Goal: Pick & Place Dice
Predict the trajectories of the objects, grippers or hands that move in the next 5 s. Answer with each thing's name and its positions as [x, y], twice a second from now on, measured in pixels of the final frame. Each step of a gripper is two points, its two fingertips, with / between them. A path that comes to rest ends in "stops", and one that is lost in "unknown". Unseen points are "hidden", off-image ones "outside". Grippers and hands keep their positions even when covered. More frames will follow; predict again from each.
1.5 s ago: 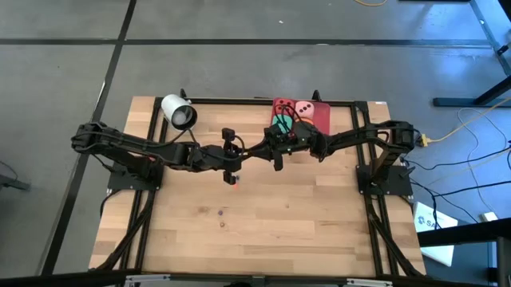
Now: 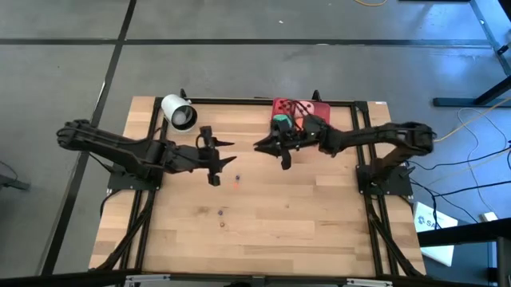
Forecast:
robot's left gripper: [234, 147]/[236, 159] [224, 147]/[226, 158] [214, 144]/[216, 154] [215, 140]/[217, 149] [216, 141]/[218, 150] [220, 143]/[222, 152] stops
robot's right gripper: [254, 148]/[254, 146] [278, 133]/[279, 130] [295, 137]/[296, 135] [307, 137]/[308, 135] [318, 123]/[320, 122] [324, 115]/[326, 114] [317, 117]/[318, 116] [317, 123]/[319, 122] [318, 131]/[320, 129] [319, 134]/[320, 133] [317, 136]/[319, 134]

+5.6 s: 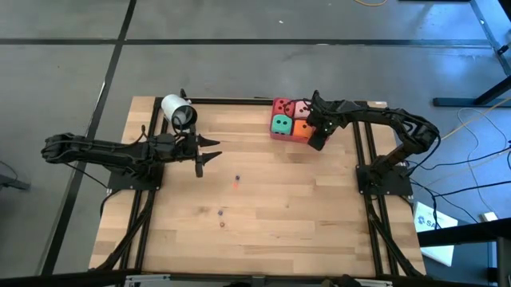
robot's left gripper: [220, 143]/[222, 152] [220, 142]/[222, 150] [219, 140]/[222, 149] [219, 142]/[221, 150] [218, 163]/[217, 171] [214, 184]/[213, 192] [213, 203]/[212, 211] [218, 213]/[216, 221] [222, 212]/[221, 220] [224, 213]/[222, 220] [222, 217]/[221, 219]
robot's right gripper: [317, 138]/[319, 133] [316, 136]/[321, 129] [305, 118]/[309, 111] [290, 132]/[290, 122] [286, 166]/[285, 155] [275, 185]/[274, 175] [265, 193]/[263, 183] [257, 197]/[258, 187] [251, 202]/[253, 191] stops

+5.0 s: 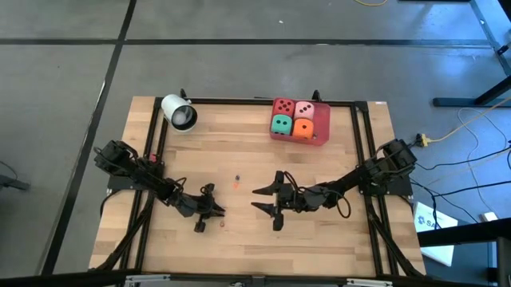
small blue die: [220, 213] [223, 211] [228, 186] [236, 175] [244, 174] hidden hidden hidden hidden hidden hidden
robot's left gripper: [222, 217]/[221, 219] [226, 214]/[225, 216] [232, 189]/[231, 191] [238, 178]/[238, 179] [247, 172]/[247, 174] [249, 173]/[249, 175] [251, 171]/[251, 173] [251, 171]/[251, 174] [251, 171]/[251, 173] [251, 172]/[251, 177] [249, 170]/[249, 181]
robot's right gripper: [251, 203]/[252, 192] [251, 203]/[252, 192] [246, 190]/[248, 182] [245, 176]/[244, 169] [247, 175]/[245, 169] [246, 173]/[245, 167] [246, 174]/[245, 169] stops

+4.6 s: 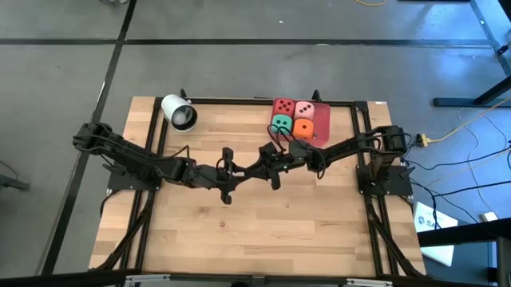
robot's left gripper: [251, 172]/[251, 178] [246, 164]/[247, 176] [227, 156]/[230, 168] [223, 152]/[226, 164] [214, 148]/[217, 159] [213, 152]/[214, 163] [214, 153]/[216, 164] [216, 156]/[216, 166] stops
robot's right gripper: [244, 174]/[244, 172] [245, 175]/[244, 174] [248, 172]/[248, 170] [273, 148]/[273, 145] [293, 136]/[294, 133] [309, 144]/[311, 141] [314, 159]/[314, 156] [311, 154]/[311, 151] [313, 133]/[314, 131] [313, 112]/[314, 110] [312, 113]/[314, 111]

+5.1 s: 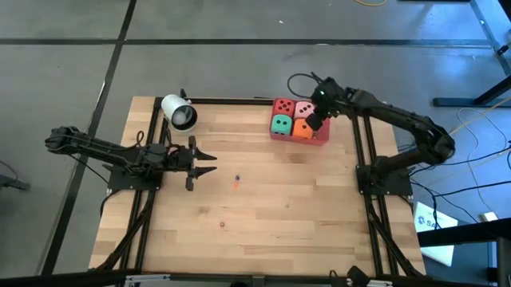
robot's left gripper: [217, 158]/[217, 166] [217, 159]/[217, 167] [217, 159]/[217, 167] [217, 159]/[217, 167] [217, 159]/[217, 167] [217, 159]/[217, 167] [217, 159]/[217, 167] [217, 159]/[217, 167] [217, 156]/[217, 164] [217, 155]/[217, 162] [214, 145]/[216, 152]
robot's right gripper: [315, 111]/[317, 109] [322, 120]/[324, 118] [318, 131]/[319, 129] [320, 138]/[321, 136] [314, 140]/[315, 138] [312, 140]/[313, 138] [312, 141]/[314, 137] [314, 139]/[317, 132] [315, 130]/[319, 123] [299, 122]/[303, 114] [294, 160]/[294, 152]

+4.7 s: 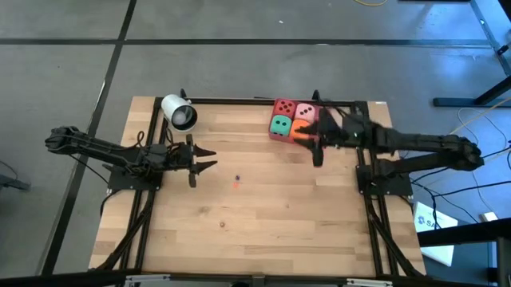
robot's left gripper: [216, 153]/[217, 160] [213, 143]/[215, 149] [214, 140]/[217, 144] [222, 142]/[224, 146] [232, 156]/[234, 161] [239, 173]/[241, 180] [237, 172]/[239, 179] [239, 174]/[241, 183] [232, 170]/[234, 178] [233, 168]/[234, 176] [237, 171]/[238, 179]
robot's right gripper: [293, 138]/[294, 130] [296, 169]/[295, 160] [305, 192]/[302, 183] [306, 196]/[303, 187] [304, 189]/[302, 180] [305, 188]/[303, 180] [297, 179]/[297, 170] [287, 175]/[287, 167] [283, 177]/[284, 169] [278, 180]/[278, 172] [278, 180]/[278, 172]

